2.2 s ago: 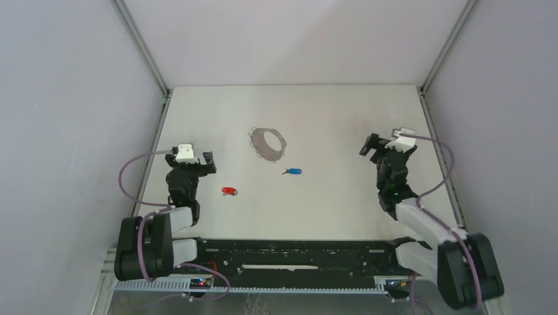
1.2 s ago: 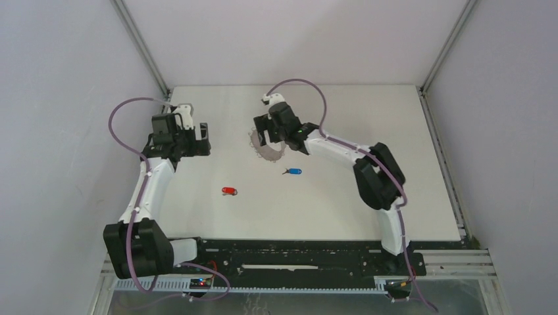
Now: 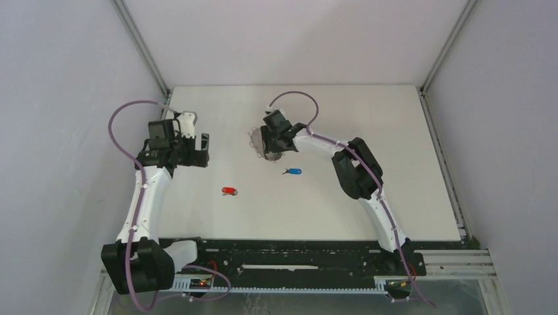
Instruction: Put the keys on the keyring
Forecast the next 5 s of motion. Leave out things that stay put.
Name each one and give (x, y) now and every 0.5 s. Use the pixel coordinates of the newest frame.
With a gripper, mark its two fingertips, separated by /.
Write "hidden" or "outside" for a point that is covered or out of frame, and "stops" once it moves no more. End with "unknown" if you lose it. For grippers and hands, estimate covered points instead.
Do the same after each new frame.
metal keyring plate with small rings: (268, 144) (264, 163) (264, 164) (264, 165) (264, 165) (262, 161) (257, 166) (262, 190) (256, 186) (261, 193) (255, 201)
robot's left gripper: (183, 154)/(207, 158) (183, 154)/(207, 158) (185, 157)/(209, 162) (184, 160)/(208, 165) (182, 156)/(207, 162) (191, 152)/(214, 163) (217, 159)/(234, 181) (228, 163)/(241, 186) (241, 174)/(248, 191) (245, 180)/(249, 189) (248, 186)/(249, 190)
robot's right gripper: (265, 151)/(277, 149) (258, 171)/(272, 168) (263, 169)/(277, 163) (262, 176)/(273, 169) (267, 174)/(267, 173) (266, 167)/(266, 167) (256, 159)/(256, 159) (258, 171)/(258, 171) (251, 178)/(251, 178) (245, 181)/(245, 181) (243, 182)/(243, 182)

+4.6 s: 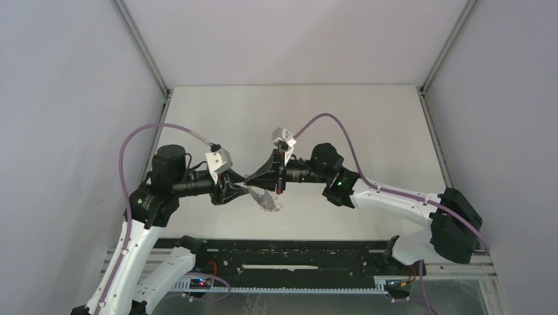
metal keyring plate with small rings: (262, 194) (254, 203) (256, 205) (256, 200) (253, 198) (253, 201) (254, 205) (254, 207) (258, 207) (263, 210) (259, 218)
robot's left gripper: (246, 180)/(249, 190) (248, 186)/(249, 190) (248, 192)/(248, 192) (248, 192)/(248, 192) (248, 194)/(248, 194) (248, 200)/(248, 200) (248, 198)/(248, 198) (249, 198)/(249, 198) (249, 190)/(249, 203) (249, 192)/(249, 201) (253, 198)/(252, 209)
robot's right gripper: (244, 182)/(244, 182) (243, 183)/(243, 183) (243, 187)/(243, 187) (244, 189)/(243, 183) (257, 187)/(256, 172) (257, 199)/(255, 185) (250, 200)/(249, 195) (250, 198)/(250, 195) (253, 198)/(253, 198) (261, 197)/(261, 197) (261, 207)/(261, 207)

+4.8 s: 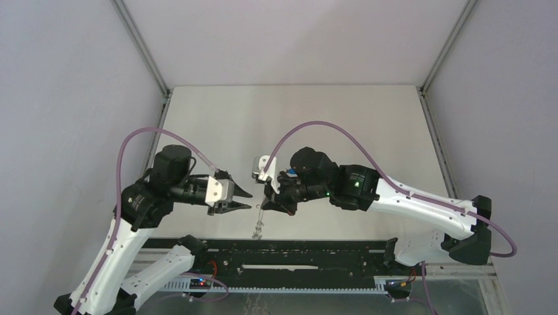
metal keyring plate with small rings: (260, 218) (259, 220) (258, 217) (259, 207) (261, 199) (267, 195) (269, 199) (267, 199) (267, 203) stops
robot's left gripper: (253, 198)/(252, 206) (252, 196)/(251, 207) (253, 203)/(253, 209) (255, 202)/(255, 202) (257, 194)/(257, 194) (263, 190)/(263, 190) (267, 191)/(267, 191) (268, 192)/(268, 192) (267, 186)/(266, 196) (265, 193)/(264, 197) (264, 190)/(263, 201)
robot's right gripper: (262, 207)/(262, 207) (259, 208)/(259, 208) (256, 207)/(256, 207) (255, 202)/(255, 201) (285, 193)/(287, 180) (279, 198)/(279, 186) (273, 200)/(273, 189) (268, 192)/(268, 192) stops

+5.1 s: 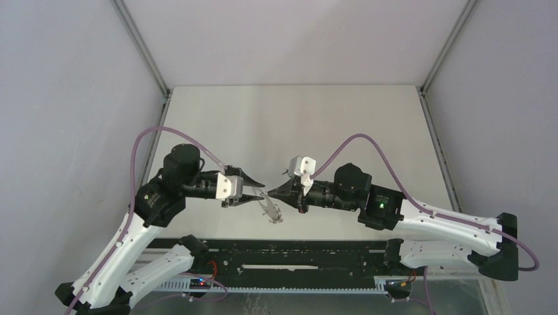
metal keyring plate with small rings: (268, 204) (272, 200) (267, 198) (270, 200) (269, 205) (266, 209) (264, 209) (261, 213) (262, 215) (262, 217) (262, 221)
robot's left gripper: (265, 188)/(265, 197) (264, 184)/(264, 195) (262, 184)/(262, 190) (265, 189)/(265, 194) (264, 190)/(264, 190) (261, 199)/(261, 199) (261, 202)/(261, 202) (257, 196)/(257, 196) (257, 195)/(257, 195) (257, 199)/(257, 199) (256, 203)/(256, 203)
robot's right gripper: (268, 194)/(268, 194) (268, 191)/(268, 191) (269, 189)/(269, 189) (267, 190)/(267, 190) (266, 194)/(269, 186) (292, 184)/(297, 170) (290, 158)/(302, 149) (283, 162)/(294, 159) (281, 167)/(291, 163) (285, 171)/(293, 168) (287, 170)/(292, 168)

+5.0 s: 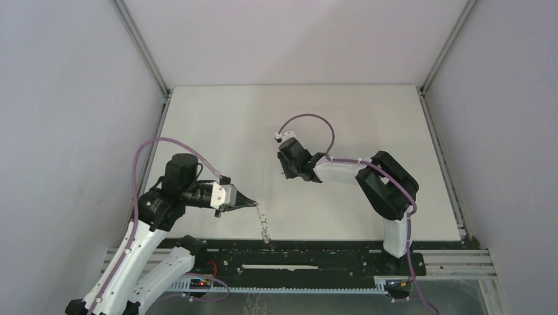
metal keyring plate with small rings: (262, 221) (262, 223) (262, 224) (262, 227) (265, 228) (267, 221) (271, 222) (272, 225) stops
key with blue tag: (293, 171) (293, 171) (292, 171) (293, 179) (284, 202) (285, 212) (282, 215) (281, 214) (280, 214) stops
robot's left gripper: (256, 204)/(256, 204) (256, 206)/(256, 206) (256, 207)/(256, 207) (257, 210)/(257, 210) (262, 214)/(262, 214) (265, 213)/(265, 213) (269, 212)/(269, 212) (270, 213)/(270, 213) (273, 211)/(273, 211) (274, 209)/(274, 209) (275, 206)/(275, 206)
robot's right gripper: (287, 170)/(292, 168) (286, 167)/(289, 166) (290, 166)/(290, 166) (294, 169)/(294, 169) (287, 195)/(287, 195) (282, 216)/(282, 216) (280, 214)/(280, 214) (280, 214)/(280, 214) (279, 211)/(279, 211) (280, 210)/(280, 210) (281, 206)/(281, 206)

